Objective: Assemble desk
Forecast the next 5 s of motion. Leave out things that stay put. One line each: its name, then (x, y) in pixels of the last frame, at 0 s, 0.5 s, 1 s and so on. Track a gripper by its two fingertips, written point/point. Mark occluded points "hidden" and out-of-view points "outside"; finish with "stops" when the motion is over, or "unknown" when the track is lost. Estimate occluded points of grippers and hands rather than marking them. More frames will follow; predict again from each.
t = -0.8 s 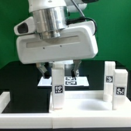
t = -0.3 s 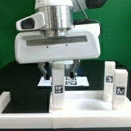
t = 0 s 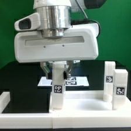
gripper: (52, 79)/(63, 79) (52, 78)/(57, 80) (51, 78)/(55, 80) (52, 81)/(73, 82) (47, 82)/(72, 78) (52, 81)/(63, 80) (54, 80)/(63, 82) (61, 81)/(64, 84) (52, 79)/(69, 82) (47, 82)/(70, 81) (45, 85)/(61, 84)

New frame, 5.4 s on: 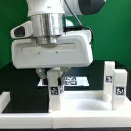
white desk leg with tags: (55, 90) (57, 90) stops
gripper: (48, 85)/(59, 85) (50, 84)/(54, 86) (55, 83)/(53, 86) (53, 82)/(62, 86) (48, 83)/(68, 84) (54, 84)/(67, 84) (56, 83)/(63, 85) (62, 83)/(61, 86) (61, 83)/(59, 87) (62, 82)/(58, 88) (63, 63)/(57, 68)

